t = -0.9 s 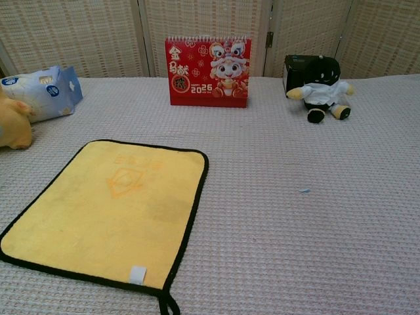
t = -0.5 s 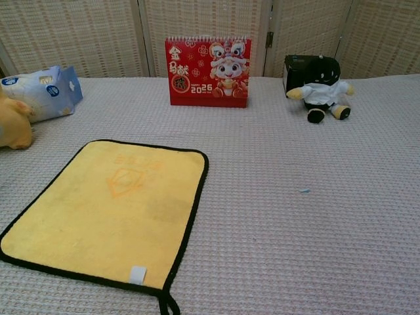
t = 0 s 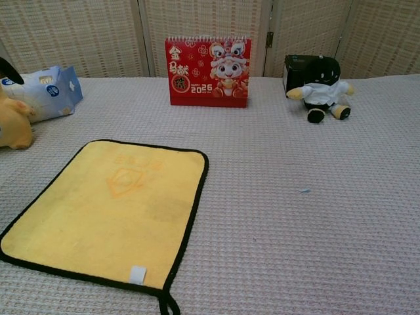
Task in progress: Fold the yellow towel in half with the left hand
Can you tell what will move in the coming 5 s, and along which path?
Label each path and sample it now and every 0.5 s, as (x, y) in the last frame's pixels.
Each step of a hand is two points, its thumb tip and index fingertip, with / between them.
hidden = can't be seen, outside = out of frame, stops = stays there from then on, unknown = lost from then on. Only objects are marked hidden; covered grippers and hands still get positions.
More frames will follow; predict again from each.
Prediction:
yellow towel with dark backing: (112, 213) (112, 213) (112, 213) (112, 213) (112, 213) (112, 213) (111, 212) (111, 212) (111, 211) (108, 217) (102, 226)
left robot hand: (3, 110)/(23, 83) (86, 138)/(98, 121) (110, 140)/(123, 126) (127, 150)/(140, 135) (136, 146)/(146, 140) (135, 147)/(144, 144) (134, 148)/(141, 145) (134, 144)/(138, 142) (128, 146)/(131, 144) (105, 165)/(109, 162) (81, 192)/(84, 188)

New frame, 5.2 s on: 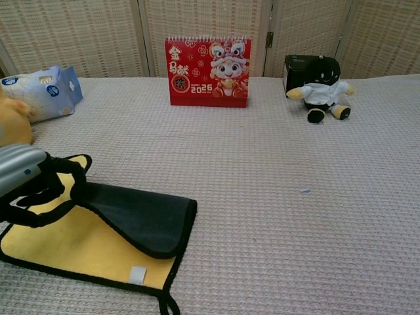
left robot hand: (73, 203)/(77, 198) (56, 221)/(60, 216) (51, 232)/(61, 219) (45, 218)/(75, 179) (51, 187)/(71, 172) (68, 182)/(85, 171) (69, 189)/(81, 180) (67, 191)/(73, 185) (58, 191)/(61, 187) (30, 194)/(34, 189) (2, 212)/(13, 202)

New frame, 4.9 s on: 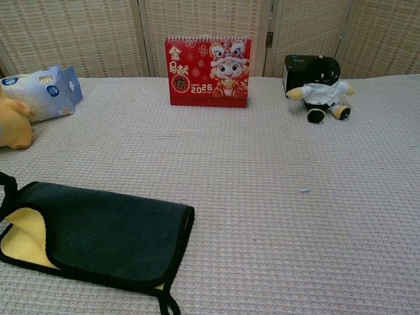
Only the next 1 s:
left robot hand: (2, 217)/(7, 211) (0, 192)/(37, 166) outside

